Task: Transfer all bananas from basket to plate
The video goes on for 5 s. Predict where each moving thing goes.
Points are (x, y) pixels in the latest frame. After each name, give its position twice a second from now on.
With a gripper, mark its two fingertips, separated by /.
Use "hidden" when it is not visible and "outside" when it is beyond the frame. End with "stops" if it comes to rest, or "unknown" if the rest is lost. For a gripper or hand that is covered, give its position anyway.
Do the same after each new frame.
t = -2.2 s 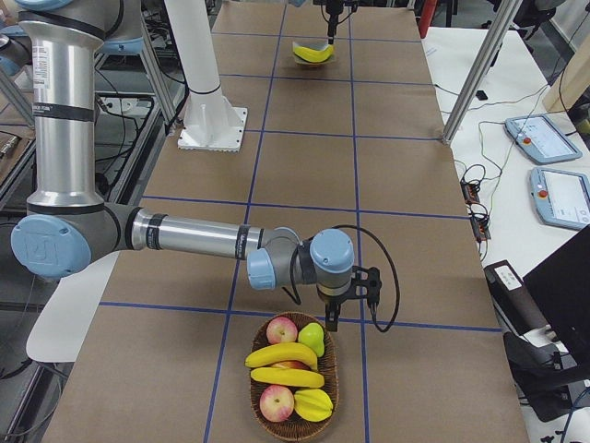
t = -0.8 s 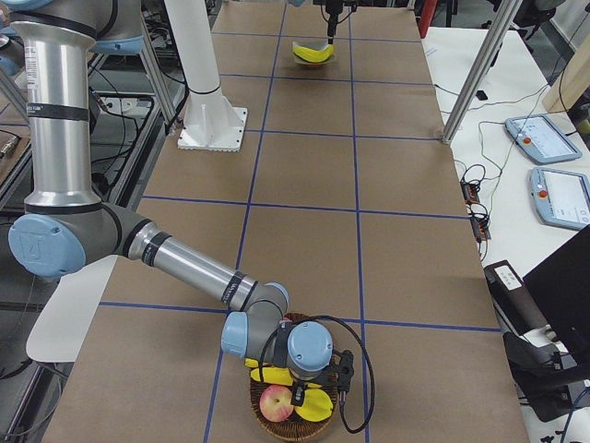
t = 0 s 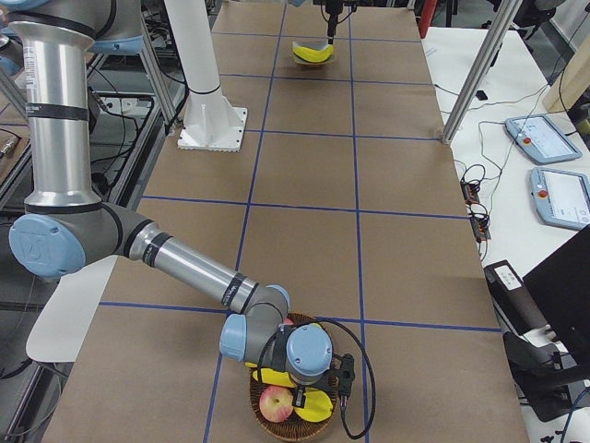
straight yellow banana: (289, 378) (306, 377) (329, 331) (355, 258) (358, 196) (352, 153) (343, 135) (334, 117) (328, 107) (324, 102) (323, 100)
robot's left gripper: (332, 36)/(330, 44) (332, 36)/(330, 45) (333, 38)/(331, 47) (339, 45)/(335, 52) (337, 65)/(332, 70) (332, 83)/(328, 84) (325, 92)/(319, 90) (317, 95)/(310, 92) (316, 99)/(309, 95) (314, 101)/(306, 97) (311, 103)/(303, 99)
robot's right gripper: (304, 372)/(301, 388) (320, 372)/(318, 390) (347, 329)/(348, 345) (368, 255)/(368, 268) (375, 186)/(375, 197) (358, 141)/(357, 152) (345, 120)/(344, 130) (339, 108)/(338, 118) (333, 101)/(332, 111) (329, 99)/(327, 108) (328, 95)/(326, 105)

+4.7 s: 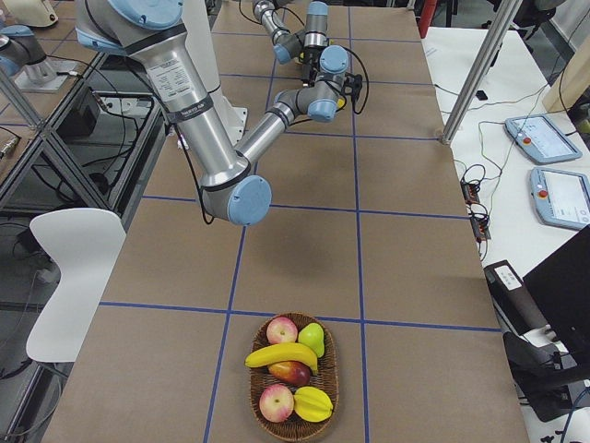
straight yellow banana: (323, 101) (323, 99) (323, 98) (323, 96) (324, 94) (333, 73) (334, 57) (332, 43) (330, 29) (324, 33) (318, 41)
robot's left gripper: (313, 102)/(305, 97) (310, 103)/(302, 99) (307, 104)/(301, 101) (304, 105)/(301, 103) (306, 103)/(303, 101) (323, 79)/(322, 79) (321, 54)/(319, 56) (323, 36)/(320, 40) (321, 22)/(317, 27) (311, 25)/(307, 31) (307, 31)/(303, 36)
robot's right gripper: (328, 97)/(326, 107) (328, 94)/(326, 104) (328, 94)/(326, 104) (328, 93)/(326, 103) (331, 85)/(328, 109) (337, 104)/(333, 128) (340, 117)/(335, 140) (339, 124)/(334, 147) stops

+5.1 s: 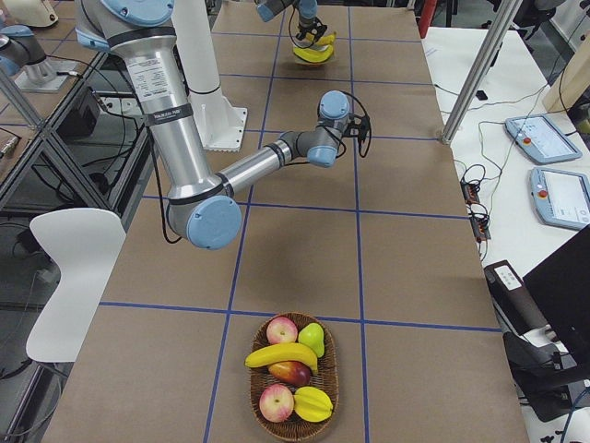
robot's left gripper: (306, 32)/(302, 37) (305, 33)/(301, 38) (305, 33)/(301, 39) (308, 30)/(298, 43) (312, 33)/(301, 45) (316, 35)/(306, 47) stops
robot's right gripper: (341, 128)/(336, 151) (341, 127)/(336, 150) (341, 127)/(336, 151) (341, 127)/(336, 150) (345, 128)/(339, 151) (362, 155)/(355, 180) (368, 211)/(363, 238) (339, 273)/(338, 305) (298, 311)/(298, 345) (278, 321)/(280, 355) (265, 332)/(268, 366)

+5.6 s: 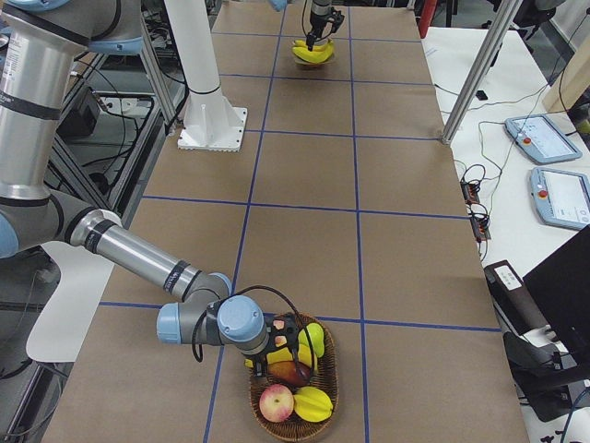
curved yellow banana: (283, 354) (283, 354) (283, 354) (283, 354) (288, 348) (305, 328) (328, 301) (350, 268) (366, 205) (359, 147) (350, 128)
robot's left gripper: (318, 38)/(309, 51) (318, 38)/(309, 50) (318, 38)/(309, 51) (318, 38)/(310, 51) (318, 38)/(310, 51) (318, 39)/(310, 51) (318, 39)/(310, 51) (322, 45)/(315, 56) (330, 60)/(325, 70) (336, 72)/(334, 79) (336, 77)/(336, 80)
robot's right gripper: (262, 337)/(265, 372) (260, 338)/(264, 372) (261, 339)/(265, 370) (264, 340)/(268, 369) (267, 345)/(270, 360) (278, 336)/(282, 352) (295, 323)/(299, 339) (329, 265)/(333, 280) (349, 194)/(350, 206) (344, 140)/(343, 151) (330, 116)/(329, 127)

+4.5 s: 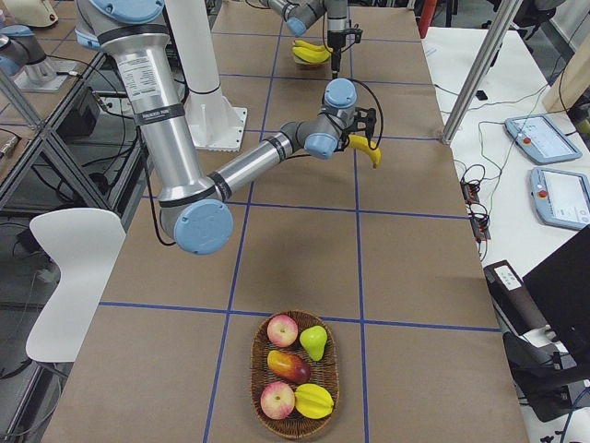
curved yellow banana: (359, 145) (349, 128) (340, 111) (331, 93) (323, 84) (321, 81) (320, 78) (319, 76) stops
robot's left gripper: (336, 72)/(334, 79) (336, 77)/(336, 80) (334, 77)/(336, 75) (331, 75)/(335, 70) (328, 74)/(333, 67) (325, 75)/(330, 66) (321, 79)/(326, 71) (320, 80)/(325, 72) (318, 83)/(321, 78) (317, 84)/(319, 80) (320, 87)/(322, 84)
robot's right gripper: (344, 139)/(342, 150) (329, 115)/(328, 126) (319, 99)/(320, 110) (313, 89)/(314, 100) (306, 78)/(307, 89) (303, 73)/(304, 84) (303, 71)/(304, 82) (302, 69)/(304, 81) (302, 69)/(304, 80) (303, 64)/(305, 83) (303, 69)/(307, 93)

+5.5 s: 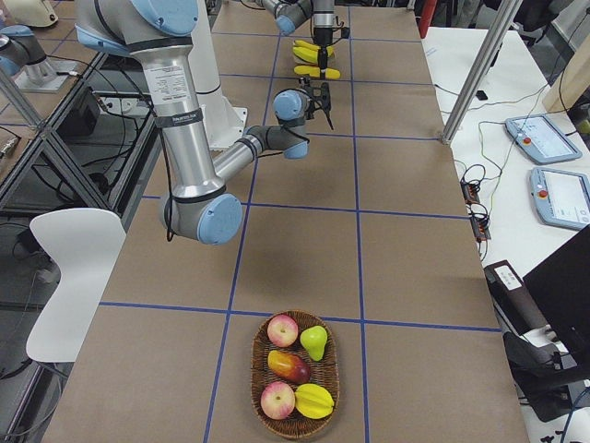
curved yellow banana: (317, 72) (311, 63) (304, 54) (300, 49) (303, 51) (306, 54) stops
robot's left gripper: (321, 79)/(322, 81) (307, 67)/(306, 72) (301, 57)/(299, 64) (305, 49)/(303, 57) (309, 48)/(306, 56) (309, 47)/(307, 56) (309, 48)/(307, 57) (309, 50)/(307, 58) (310, 47)/(306, 62) (313, 44)/(308, 61) (317, 44)/(311, 61)
robot's right gripper: (310, 83)/(313, 107) (317, 100)/(319, 125) (332, 129)/(332, 153) (347, 145)/(348, 170) (350, 154)/(353, 179) stops

